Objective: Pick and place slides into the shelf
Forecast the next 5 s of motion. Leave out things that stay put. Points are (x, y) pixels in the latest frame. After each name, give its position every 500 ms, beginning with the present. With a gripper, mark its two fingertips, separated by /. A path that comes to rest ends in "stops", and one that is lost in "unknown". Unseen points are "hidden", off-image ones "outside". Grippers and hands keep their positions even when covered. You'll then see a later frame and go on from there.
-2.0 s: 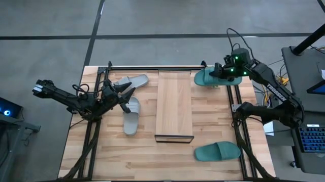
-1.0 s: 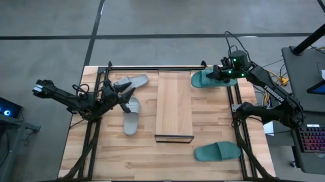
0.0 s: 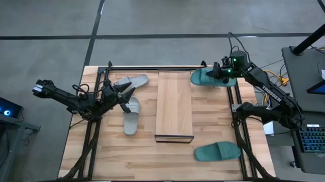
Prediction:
green slide sandal: (213, 77) (209, 76) (205, 76) (196, 77) (185, 78) (177, 78) (175, 80) stops
robot's left gripper: (132, 83)/(135, 87) (132, 83)/(135, 87) (131, 82)/(134, 86) (131, 82)/(134, 86) (128, 79)/(132, 84) stops
robot's right gripper: (206, 73)/(206, 73) (202, 72)/(202, 72) (198, 71)/(198, 71) (188, 73)/(188, 74) (176, 74)/(176, 74) (168, 76)/(168, 76) (167, 78)/(168, 78) stops

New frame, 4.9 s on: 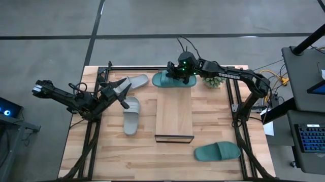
robot's right gripper: (166, 75)/(166, 75) (166, 76)/(166, 76) (166, 76)/(166, 76) (165, 76)/(167, 78) (164, 76)/(168, 78) (165, 76)/(169, 79) (168, 77)/(173, 79) (169, 76)/(173, 78) (175, 70)/(179, 70) (178, 68)/(181, 66) (179, 77)/(181, 72)

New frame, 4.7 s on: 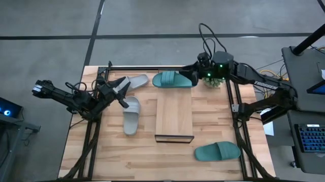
robot's left gripper: (126, 77)/(130, 81) (126, 77)/(130, 81) (131, 80)/(135, 84) (132, 78)/(136, 81) stops
robot's right gripper: (178, 72)/(181, 69) (179, 80)/(181, 75) (188, 88)/(190, 82) (199, 87)/(201, 82) (210, 95)/(212, 90) (219, 102)/(222, 98) (225, 105)/(229, 102) (220, 116)/(222, 112) (223, 132)/(225, 127) (230, 128)/(235, 124) (237, 134)/(244, 131)

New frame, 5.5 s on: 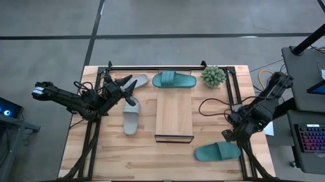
robot's right gripper: (229, 141)/(235, 138) (229, 143)/(234, 141) (231, 145)/(236, 142) (228, 145)/(233, 142) (228, 150)/(233, 147) (216, 147)/(220, 144) (212, 147)/(217, 144) (215, 149)/(222, 147) (214, 156)/(221, 153) (214, 155)/(221, 154) (217, 156)/(225, 155)

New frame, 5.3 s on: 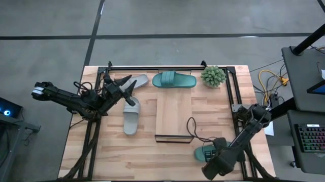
green slide sandal: (217, 152) (217, 152) (217, 152) (217, 152) (217, 152) (217, 152) (216, 148) (212, 142) (206, 136) (201, 132) (204, 122)
robot's right gripper: (222, 155)/(230, 154) (219, 153)/(227, 153) (220, 152)/(227, 151) (223, 150)/(231, 150) (224, 151)/(227, 151) (225, 153)/(225, 153) (225, 149)/(225, 149) (214, 140)/(214, 140) (211, 132)/(211, 132) (205, 125)/(205, 125) (201, 105)/(201, 105)

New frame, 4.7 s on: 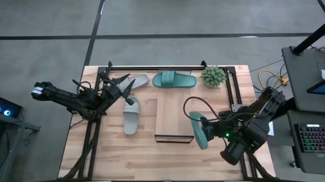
green slide sandal: (199, 130) (208, 117) (216, 103) (222, 91) (214, 92) (209, 94) (208, 93) (209, 92) (209, 92) (202, 94) (197, 99)
robot's left gripper: (130, 74)/(135, 79) (130, 74)/(135, 78) (142, 85)/(144, 90) (151, 90)/(152, 95) (159, 90)/(161, 96) (163, 88)/(166, 93) (164, 89)/(167, 93) (163, 88)/(166, 93) (160, 80)/(167, 91) (167, 87)/(172, 94) (167, 87)/(173, 93)
robot's right gripper: (204, 121)/(204, 121) (202, 99)/(202, 99) (215, 91)/(215, 91) (218, 84)/(218, 84) (209, 89)/(209, 89) (207, 89)/(207, 89) (206, 88)/(206, 88) (206, 88)/(206, 88) (206, 88)/(206, 88) (199, 91)/(199, 91) (193, 96)/(193, 96)

